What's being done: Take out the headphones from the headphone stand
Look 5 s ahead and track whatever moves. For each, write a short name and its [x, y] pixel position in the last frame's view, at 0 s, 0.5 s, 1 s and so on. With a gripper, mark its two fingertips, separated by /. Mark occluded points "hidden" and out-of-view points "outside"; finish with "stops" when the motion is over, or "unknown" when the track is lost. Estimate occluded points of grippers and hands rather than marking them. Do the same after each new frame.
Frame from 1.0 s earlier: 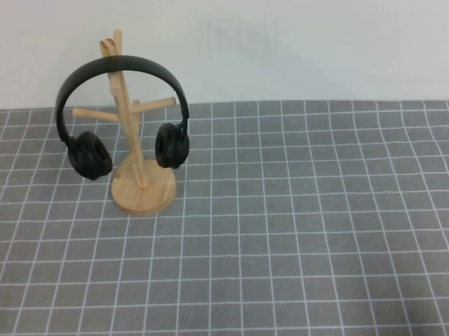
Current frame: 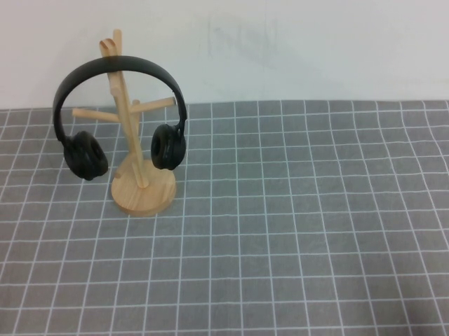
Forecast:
black headphones: [120, 118] [120, 118] [119, 118] [121, 118] [121, 118] [122, 118] [119, 121] [146, 134] [205, 172] [252, 235] [262, 257]
robot's left gripper: outside outside [14, 265]/[14, 265] [91, 122]/[91, 122] [85, 83]/[107, 105] [77, 58]/[114, 92] [99, 74]/[111, 85] [86, 59]/[90, 61] [202, 169]/[205, 171] [245, 231]/[248, 233] [241, 247]/[249, 253]

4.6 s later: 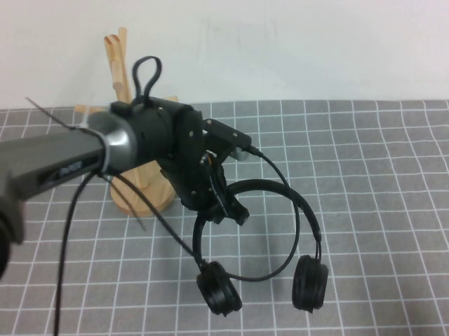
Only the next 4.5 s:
black headphones: [261, 247] [262, 259] [262, 271] stops
robot's left gripper: [247, 231]/[250, 233] [238, 243]/[253, 254] [278, 211]/[279, 212] [218, 183]/[219, 183] [86, 280]/[86, 280] [11, 266]/[11, 266] [5, 331]/[5, 331] outside stops

